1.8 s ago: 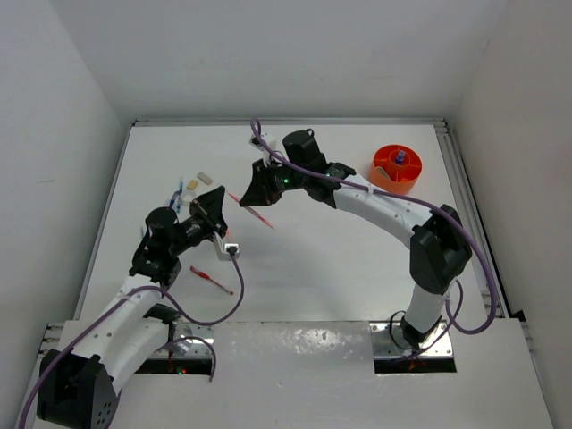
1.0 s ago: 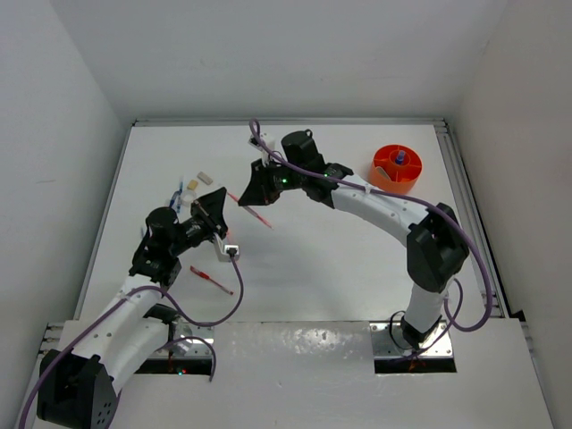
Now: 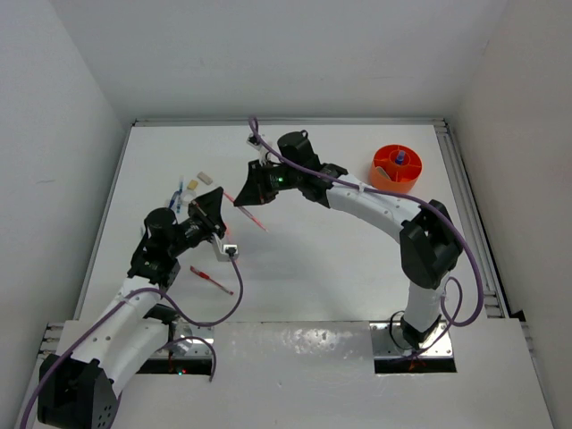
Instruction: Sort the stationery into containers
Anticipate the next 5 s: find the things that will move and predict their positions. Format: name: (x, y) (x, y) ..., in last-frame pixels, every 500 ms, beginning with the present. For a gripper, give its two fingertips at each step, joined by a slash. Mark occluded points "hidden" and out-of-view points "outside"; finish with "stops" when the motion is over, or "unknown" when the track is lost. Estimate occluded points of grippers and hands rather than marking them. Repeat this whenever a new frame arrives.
orange highlighter pen: (245, 211) (245, 212) (245, 212) (246, 212) (248, 212) (259, 213) (302, 231) (318, 237) (302, 219) (282, 201) (279, 196)
clear pen cap: (221, 188) (221, 188) (222, 189) (222, 189) (222, 190) (221, 192) (217, 180) (217, 163) (227, 151) (238, 150) (243, 157)
robot's left gripper: (224, 190)/(224, 192) (224, 190)/(223, 192) (224, 191)/(224, 193) (224, 191)/(224, 193) (223, 191)/(222, 192) (221, 194)/(220, 196) (219, 179)/(220, 180) (218, 164)/(220, 167) (218, 142)/(221, 143) (237, 148)/(239, 148) (242, 149)/(243, 150)
robot's right gripper: (236, 201)/(237, 201) (237, 202)/(237, 202) (238, 202)/(239, 202) (238, 201)/(239, 201) (236, 199)/(237, 199) (253, 202)/(254, 201) (297, 222)/(298, 222) (314, 230)/(315, 230) (296, 219)/(297, 218) (273, 186)/(273, 186) (266, 180)/(267, 180)

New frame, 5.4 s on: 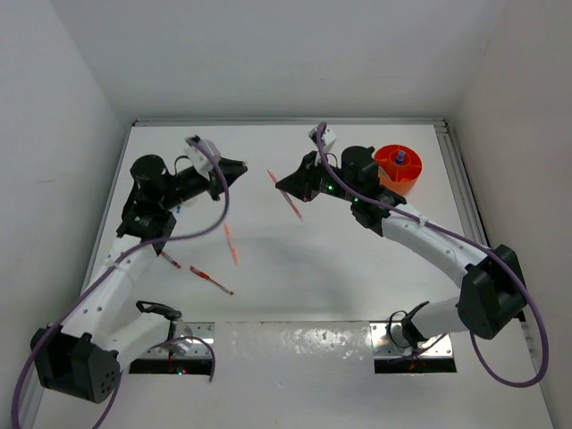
orange highlighter pen: (285, 196) (283, 207) (274, 212) (266, 215) (264, 214) (264, 215) (265, 215) (265, 216) (263, 220) (258, 224) (255, 228)
clear pen cap: (246, 165) (239, 182) (239, 184) (239, 187) (239, 187) (239, 187) (239, 188) (242, 193) (244, 198) (241, 202) (238, 205)
robot's left gripper: (246, 165)/(248, 167) (238, 188)/(239, 190) (240, 187)/(241, 189) (241, 188)/(242, 189) (241, 189)/(242, 190) (241, 188)/(241, 190) (243, 189)/(243, 190) (244, 194)/(243, 195) (247, 199)/(247, 199) (244, 202)/(244, 203) (242, 207)/(241, 208)
robot's right gripper: (278, 183)/(278, 182) (274, 198)/(275, 197) (265, 204)/(266, 203) (256, 203)/(257, 203) (254, 204)/(255, 203) (255, 205)/(256, 205) (255, 205)/(256, 204) (256, 205)/(257, 205) (252, 206)/(253, 205) (248, 207)/(249, 207) (245, 212)/(246, 212)

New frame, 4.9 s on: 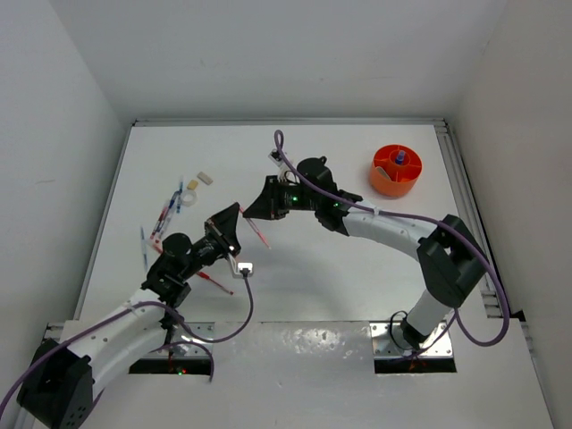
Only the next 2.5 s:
orange highlighter pen: (255, 228) (258, 231) (262, 233) (264, 239) (266, 245) (266, 244)
clear pen cap: (238, 205) (243, 210) (248, 215) (251, 221) (255, 227) (254, 225)
robot's left gripper: (242, 207)/(242, 208) (244, 209)/(244, 210) (249, 216)/(249, 217) (251, 216)/(250, 218) (255, 227)/(254, 228) (254, 225)/(254, 227)
robot's right gripper: (245, 211)/(246, 211) (248, 213)/(249, 213) (253, 220)/(254, 220) (255, 220)/(257, 220) (255, 205)/(259, 205) (261, 231)/(275, 225)

